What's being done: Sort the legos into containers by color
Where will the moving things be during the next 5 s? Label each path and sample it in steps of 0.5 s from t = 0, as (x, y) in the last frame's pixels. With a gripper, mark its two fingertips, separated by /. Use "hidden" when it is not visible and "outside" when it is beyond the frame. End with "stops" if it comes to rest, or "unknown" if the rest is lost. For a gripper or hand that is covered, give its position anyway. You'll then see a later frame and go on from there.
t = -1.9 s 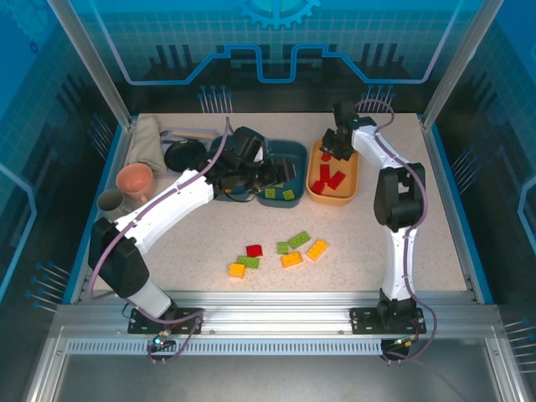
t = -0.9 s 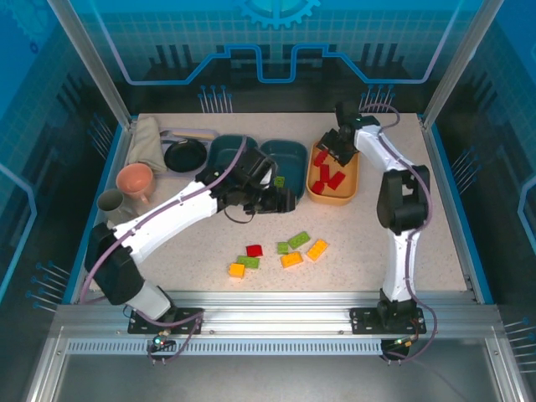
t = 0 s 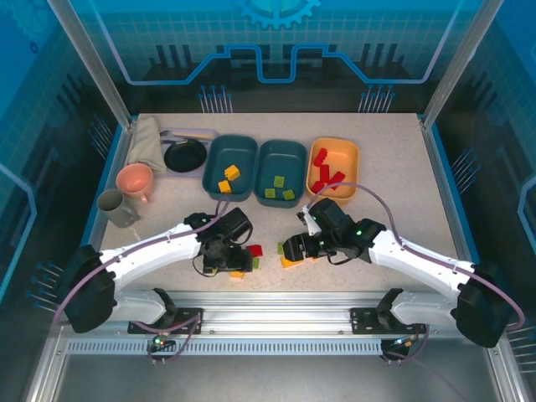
small yellow lego brick: (237, 271) (237, 271) hidden (234, 179) (237, 183) (239, 185) stops
long green lego brick: hidden hidden (299, 240) (299, 240) (299, 240) (299, 240) (299, 240) (299, 240) (299, 240) (297, 234) (287, 209)
robot's left gripper: (220, 270)/(245, 269) (227, 272)/(244, 274) (222, 255)/(235, 255) (220, 184)/(232, 180) (232, 183)/(243, 179) (229, 187)/(245, 181) (225, 185)/(248, 177) (220, 224)/(243, 217) (222, 224)/(244, 217) (223, 225)/(245, 217) (223, 220)/(246, 212)
robot's right gripper: (286, 251)/(304, 247) (287, 250)/(305, 246) (280, 232)/(299, 228) (260, 174)/(279, 171) (265, 171)/(284, 171) (271, 180)/(291, 181) (288, 216)/(306, 221) (292, 228)/(307, 238) (292, 235)/(306, 247) (296, 238)/(304, 246) (295, 220)/(303, 224)

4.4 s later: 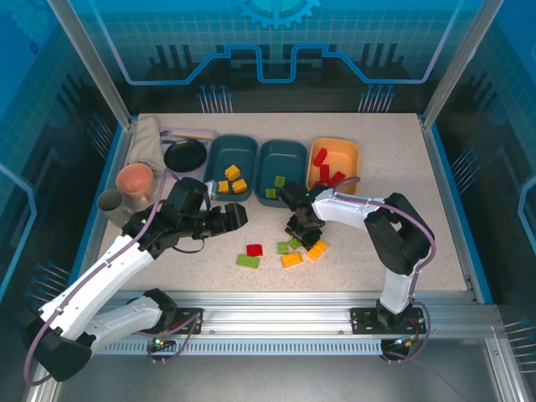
long green lego brick: (299, 240) (289, 214) (280, 189) (272, 169) stops
long yellow lego brick: (291, 260) (291, 260) (291, 260) (291, 260) (291, 260) (291, 260) (291, 260) (291, 260) (291, 260) (292, 262) (281, 238)
robot's left gripper: (223, 224)/(245, 217) (223, 222)/(246, 215) (220, 194)/(241, 181) (230, 176)/(251, 163) (245, 179)/(267, 171) (285, 238)/(303, 250) (288, 250)/(301, 269) (293, 247)/(304, 267) (290, 253)/(298, 267) (292, 257)/(297, 265) (282, 246)/(288, 253)
robot's right gripper: (295, 237)/(304, 246) (296, 224)/(304, 229) (269, 168)/(276, 170) (266, 168)/(275, 171) (275, 161)/(291, 165) (329, 212)/(349, 217) (349, 241)/(370, 249) (346, 244)/(366, 253) (344, 245)/(365, 254) (341, 246)/(361, 254) (340, 242)/(359, 249)

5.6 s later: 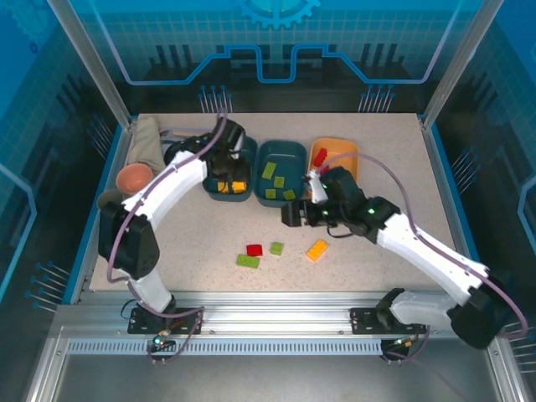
long yellow lego brick: hidden (241, 157) (246, 170) stops
small red lego brick: (255, 250) (255, 250) (255, 250) (255, 250) (255, 250) (256, 250) (273, 246) (278, 245) (278, 247) (280, 245) hidden
small green lego brick: (276, 249) (276, 249) (276, 249) (276, 249) (276, 249) (276, 249) (287, 249) stops
robot's left gripper: (236, 176)/(246, 176) (237, 153)/(244, 151) (238, 164)/(250, 160) (227, 151)/(245, 143) (190, 214)/(208, 201) (186, 225)/(204, 211) (195, 225)/(213, 212) (216, 244)/(235, 235) (215, 251)/(232, 241) (218, 248)/(235, 237) (247, 211)/(265, 200)
robot's right gripper: (283, 214)/(301, 213) (251, 175)/(271, 174) (257, 178)/(278, 178) (256, 205)/(276, 199) (244, 248)/(265, 234) (243, 250)/(263, 238) (269, 239)/(286, 232) (266, 244)/(284, 230) (272, 253)/(284, 239) (278, 245)/(284, 239) (316, 173)/(324, 172)

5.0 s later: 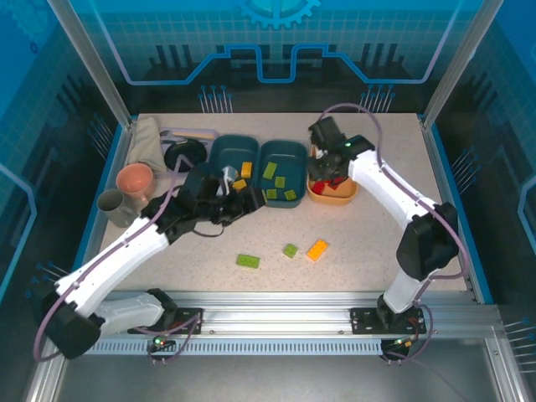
long yellow lego brick: (317, 250) (317, 250) (317, 250) (317, 250) (317, 250) (317, 250) (294, 219) (271, 188) (235, 155) (227, 157) (225, 161)
robot's left gripper: (246, 211)/(264, 201) (280, 171)/(299, 162) (280, 176)/(300, 169) (295, 213)/(315, 215) (308, 242)/(327, 250) (309, 247)/(324, 255) (310, 249)/(319, 254) (276, 194)/(285, 195) (227, 156)/(236, 154) (221, 158)/(229, 157) (218, 162)/(234, 160)
robot's right gripper: (315, 174)/(323, 172) (332, 156)/(340, 157) (328, 156)/(343, 159) (327, 157)/(346, 162) (357, 234)/(376, 243) (357, 243)/(376, 252) (356, 244)/(375, 253) (327, 226)/(342, 231) (271, 196)/(286, 197) (260, 175)/(275, 178) (265, 181)/(281, 184)

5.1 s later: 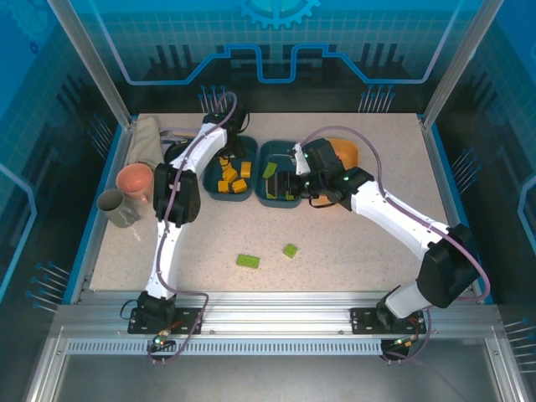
long green lego brick: (248, 261) (248, 261) (248, 261) (248, 261) (248, 261) (258, 235) (272, 203) (285, 170) (285, 170) hidden (285, 170)
robot's left gripper: (219, 159)/(236, 156) (208, 181)/(230, 170) (173, 248)/(192, 232) (167, 259)/(185, 241) (169, 257)/(186, 240) (195, 242)/(211, 227) (229, 201)/(245, 187) (238, 187)/(254, 175) (232, 195)/(248, 183) (219, 240)/(237, 231) (220, 250)/(237, 241)
robot's right gripper: (269, 187)/(286, 188) (262, 249)/(280, 234) (243, 268)/(256, 248) (247, 270)/(256, 253) (250, 264)/(256, 255) (258, 222)/(265, 217) (280, 167)/(288, 166) (279, 170)/(291, 169) (278, 166)/(294, 165) (286, 234)/(309, 235) (280, 245)/(299, 253)

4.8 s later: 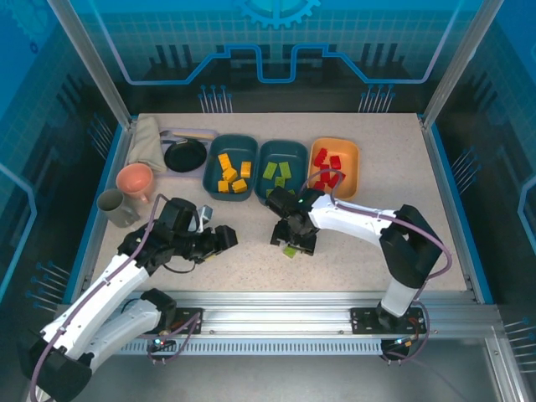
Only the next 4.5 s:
small green lego brick: (290, 250) (290, 250) (291, 229) hidden hidden (280, 157) stops
robot's left gripper: (220, 250)/(237, 242) (220, 250)/(237, 242) (221, 248)/(238, 239) (237, 193)/(252, 180) (239, 170)/(254, 157) (239, 170)/(254, 156) (239, 174)/(253, 161) (225, 176)/(240, 162) (203, 209)/(222, 195) (177, 216)/(205, 201)
robot's right gripper: (280, 245)/(302, 251) (284, 248)/(298, 255) (290, 248)/(298, 250) (283, 180)/(292, 180) (279, 161)/(287, 161) (274, 158)/(282, 158) (274, 158)/(286, 159) (274, 151)/(292, 151) (317, 208)/(347, 207) (348, 202)/(382, 205)

